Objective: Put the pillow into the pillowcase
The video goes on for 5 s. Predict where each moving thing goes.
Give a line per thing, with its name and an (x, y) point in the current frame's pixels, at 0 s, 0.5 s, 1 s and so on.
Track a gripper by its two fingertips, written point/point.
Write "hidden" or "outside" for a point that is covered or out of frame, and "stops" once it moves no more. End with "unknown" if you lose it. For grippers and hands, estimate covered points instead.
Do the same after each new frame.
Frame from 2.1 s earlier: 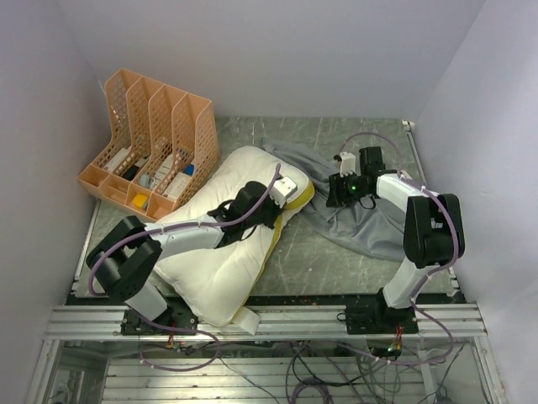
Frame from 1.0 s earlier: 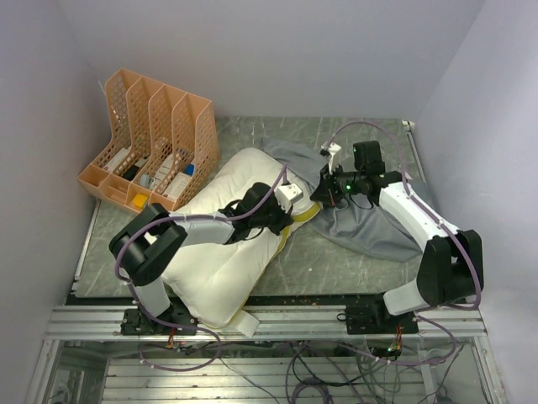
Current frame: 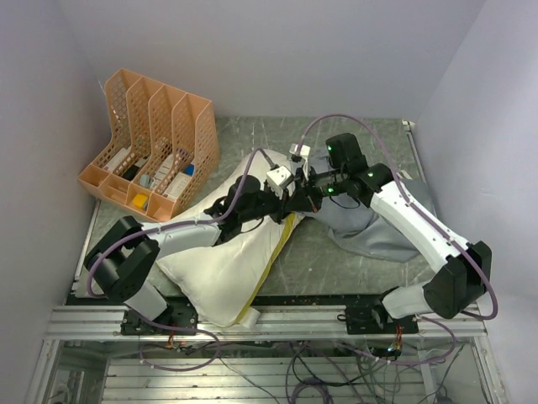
white pillow with yellow edge: (235, 238) (243, 238) (256, 246) (261, 246) (262, 246) (265, 245) (267, 243) (270, 241) (275, 238) (279, 236) (280, 237)
grey pillowcase: (371, 209) (366, 211) (373, 220) (375, 221) (375, 221) (373, 221) (372, 219) (370, 216) stops
robot's left gripper: (299, 204)/(299, 204) (307, 206)/(307, 206) (324, 246)/(324, 246) (309, 227)/(316, 243) (278, 175)/(297, 185) (285, 186)/(299, 192) (301, 191)/(301, 191) (314, 191)/(314, 191) (319, 178)/(319, 178) (300, 167)/(311, 176) (294, 212)/(305, 234)
robot's right gripper: (284, 209)/(284, 208) (307, 208)/(307, 207) (323, 217)/(324, 214) (330, 195)/(342, 177) (329, 193)/(342, 183) (325, 185)/(337, 176) (327, 180)/(328, 179) (304, 162)/(304, 162) (297, 149)/(298, 149) (306, 161)/(315, 158) (334, 207)/(346, 189)

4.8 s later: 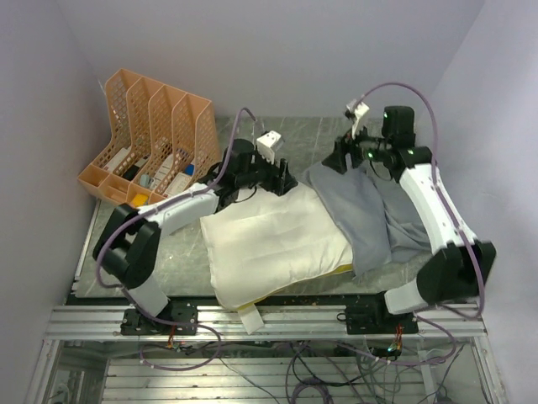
white pillow with yellow edge: (280, 237) (279, 237) (278, 233) (271, 215) (272, 214) (272, 205) (272, 195) (276, 176) (262, 182) stops
grey pillowcase: (369, 215) (370, 211) (371, 210) (370, 204) (367, 200) (366, 197) (365, 194) (384, 178) (358, 186) (353, 184) (353, 183)
robot's left gripper: (283, 174)/(298, 184) (307, 252)/(311, 279) (307, 259)/(307, 260) (320, 208)/(320, 208) (319, 206)/(319, 206) (312, 197)/(312, 197) (312, 177)/(312, 177) (319, 152)/(319, 152) (299, 145)/(303, 147) (220, 107)/(250, 123) (220, 157)/(243, 178)
robot's right gripper: (323, 162)/(335, 149) (345, 237)/(355, 218) (352, 244)/(353, 243) (316, 205)/(316, 204) (316, 197)/(323, 190) (353, 206)/(364, 174) (356, 194)/(358, 163) (359, 147)/(360, 143) (333, 168)/(334, 165) (328, 160)/(329, 157) (328, 160)/(329, 158)

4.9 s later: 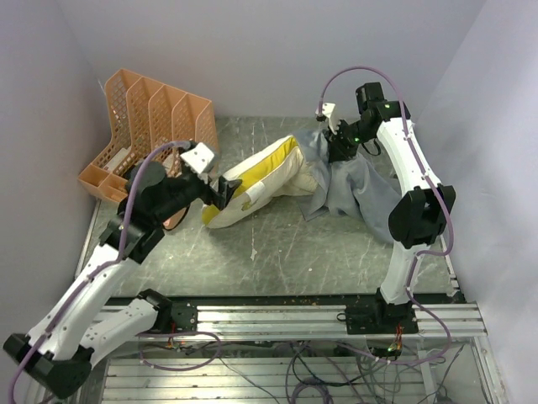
white pillow with yellow edge: (261, 179) (261, 180) (259, 179) (256, 175) (253, 171) (253, 171) (259, 170) (283, 177) (277, 199) (260, 191) (259, 192)
grey pillowcase: (353, 183) (353, 183) (353, 177) (355, 174) (356, 172) (360, 173) (361, 163) (354, 120) (328, 144) (301, 142) (300, 143)
robot's left gripper: (216, 157)/(240, 179) (268, 129)/(290, 149) (277, 161)/(277, 161) (265, 146)/(265, 147) (266, 144)/(267, 144) (268, 147)/(269, 147) (279, 143)/(279, 143) (292, 124)/(292, 124) (280, 146)/(281, 146) (209, 131)/(235, 131) (242, 175)/(266, 184)
robot's right gripper: (328, 160)/(329, 158) (328, 161)/(329, 159) (326, 155)/(331, 143) (336, 143)/(349, 116) (301, 184)/(314, 166) (297, 166)/(316, 158) (283, 124)/(284, 123) (258, 128)/(259, 127) (271, 174)/(274, 170) (307, 180)/(322, 156) (321, 188)/(338, 171)

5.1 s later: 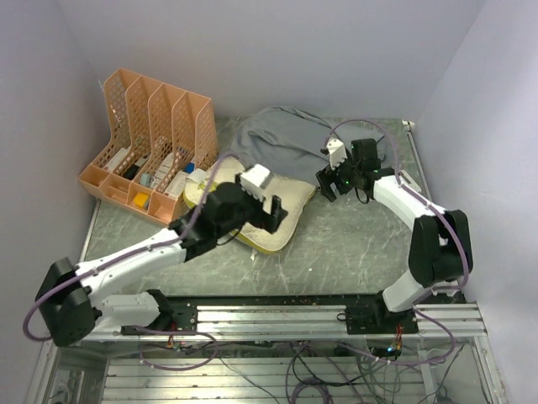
white pillow with yellow edge: (259, 192) (256, 190) (256, 182) (279, 181) (304, 181) (310, 186) (309, 192) (309, 192) (309, 188) (301, 174) (301, 179)
grey pillowcase: (299, 143) (299, 143) (298, 141) (327, 154) (357, 168) (363, 178) (360, 187) (360, 185) (361, 185) (350, 181) (350, 183)
robot's left gripper: (262, 195)/(285, 210) (280, 201)/(300, 218) (286, 194)/(286, 194) (300, 108)/(300, 108) (306, 175)/(316, 180) (263, 186)/(279, 195) (231, 189)/(252, 183) (238, 185)/(255, 174) (254, 175)/(254, 175) (257, 149)/(257, 149) (263, 148)/(263, 148)
robot's right gripper: (322, 192)/(339, 178) (326, 192)/(335, 186) (320, 173)/(321, 173) (294, 151)/(295, 150) (307, 206)/(307, 205) (321, 250)/(318, 226) (284, 157)/(300, 144) (290, 164)/(293, 162) (293, 159)/(293, 159) (281, 136)/(282, 136) (282, 163)/(283, 162)

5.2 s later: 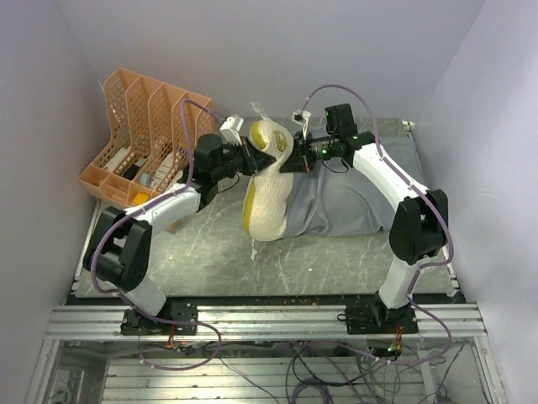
white pillow with yellow edge: (303, 183) (305, 180) (305, 182) (304, 189) (304, 190) (305, 184) (310, 170) (312, 168) (297, 184) (283, 200) (272, 208)
grey pillowcase: (351, 185) (354, 184) (355, 185) (354, 187) (354, 188) (351, 183) (347, 174) (347, 175) (331, 180) (316, 185) (307, 185)
robot's left gripper: (275, 160)/(275, 160) (285, 121)/(286, 121) (284, 190)/(284, 190) (285, 189)/(286, 189) (286, 193)/(286, 193) (289, 189)/(289, 189) (291, 138)/(291, 138) (296, 163)/(296, 163) (289, 176)/(289, 176) (275, 173)/(275, 173) (230, 211)/(234, 200)
robot's right gripper: (280, 170)/(280, 170) (285, 117)/(285, 116) (297, 213)/(297, 198) (302, 154)/(318, 140) (306, 152)/(319, 146) (298, 147)/(299, 147) (264, 120)/(264, 119) (291, 131)/(291, 130) (249, 148)/(250, 147) (236, 132)/(237, 131) (266, 190)/(273, 162)

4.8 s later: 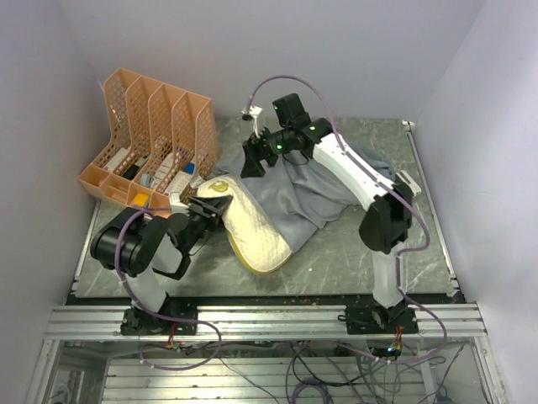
grey pillowcase: (307, 187) (306, 182) (306, 177) stops
robot's left gripper: (233, 208)/(233, 197) (207, 210)/(222, 199) (222, 241)/(235, 233) (246, 264)/(263, 258) (261, 261)/(272, 257) (259, 255)/(273, 252) (255, 251)/(269, 247) (260, 252)/(275, 247) (256, 249)/(272, 247) (252, 255)/(267, 252) (263, 251)/(264, 251)
robot's right gripper: (241, 175)/(250, 161) (278, 235)/(283, 210) (276, 234)/(281, 223) (273, 237)/(274, 234) (272, 244)/(272, 243) (276, 240)/(276, 239) (278, 237)/(278, 236) (282, 233)/(282, 231) (280, 230)/(281, 221) (273, 240)/(277, 228) (276, 240)/(277, 238)

